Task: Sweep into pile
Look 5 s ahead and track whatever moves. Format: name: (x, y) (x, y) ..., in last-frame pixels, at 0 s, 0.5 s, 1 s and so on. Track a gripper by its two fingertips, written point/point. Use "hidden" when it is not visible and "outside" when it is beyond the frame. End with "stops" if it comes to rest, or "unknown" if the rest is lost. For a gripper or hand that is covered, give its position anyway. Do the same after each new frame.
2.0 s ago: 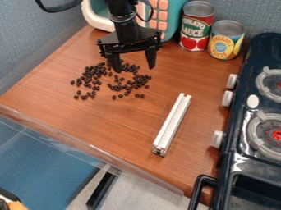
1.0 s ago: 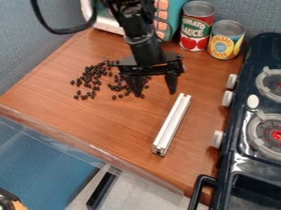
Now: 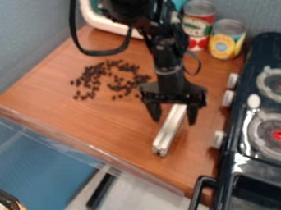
silver aluminum bar: (172, 125) (171, 125) (166, 121) (154, 110) (142, 99) (129, 90) (112, 87) (96, 85) (77, 87) (73, 86) (105, 88)
dark beans: (110, 79) (110, 79) (109, 79) (109, 79) (108, 79) (106, 79) (101, 78) (94, 77) (85, 77) (80, 78) (80, 78)
black robot gripper: (157, 121)/(191, 125) (160, 131)/(179, 134) (156, 126)/(174, 129) (144, 115)/(161, 118) (131, 104)/(148, 107) (118, 95)/(134, 97) (101, 91)/(116, 93) (85, 88)/(101, 90) (67, 92)/(82, 93) (62, 92)/(78, 92) (94, 93)/(111, 95)

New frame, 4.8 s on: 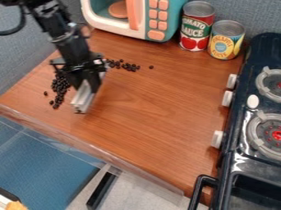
silver aluminum bar: (89, 85) (130, 91) (151, 91) (161, 84) (162, 77) (147, 70) (123, 68) (97, 70) (81, 74) (75, 77) (92, 68)
dark beans: (80, 78) (80, 78) (80, 78) (80, 78) (80, 78) (80, 78) (76, 78) (68, 79) (61, 81) (58, 82) (58, 82)
black robot gripper: (78, 91)/(95, 92) (118, 96)/(136, 98) (141, 96)/(158, 98) (152, 90)/(169, 91) (155, 84)/(171, 84) (141, 77)/(156, 76) (118, 75)/(133, 71) (93, 79)/(107, 72) (78, 83)/(92, 75) (71, 86)/(86, 78) (88, 77)/(102, 68)

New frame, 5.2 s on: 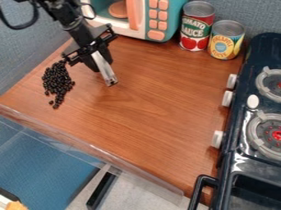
silver aluminum bar: (101, 63) (102, 60) (101, 58) (90, 64) (83, 66) (77, 68) (88, 62) (91, 59) (92, 61) (96, 62) (101, 63)
black robot gripper: (97, 72)/(111, 64) (98, 70)/(112, 62) (98, 67)/(111, 59) (87, 74)/(100, 64) (81, 76)/(94, 66) (75, 79)/(88, 68) (85, 72)/(99, 63) (89, 69)/(102, 60) (89, 70)/(102, 61) (94, 72)/(107, 62) (98, 73)/(112, 64)

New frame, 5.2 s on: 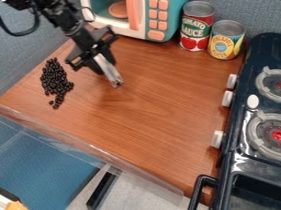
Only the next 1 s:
silver aluminum bar: (103, 64) (143, 80) (170, 96)
black robot gripper: (100, 74)/(114, 64) (137, 88)/(154, 81) (162, 105)/(184, 100)

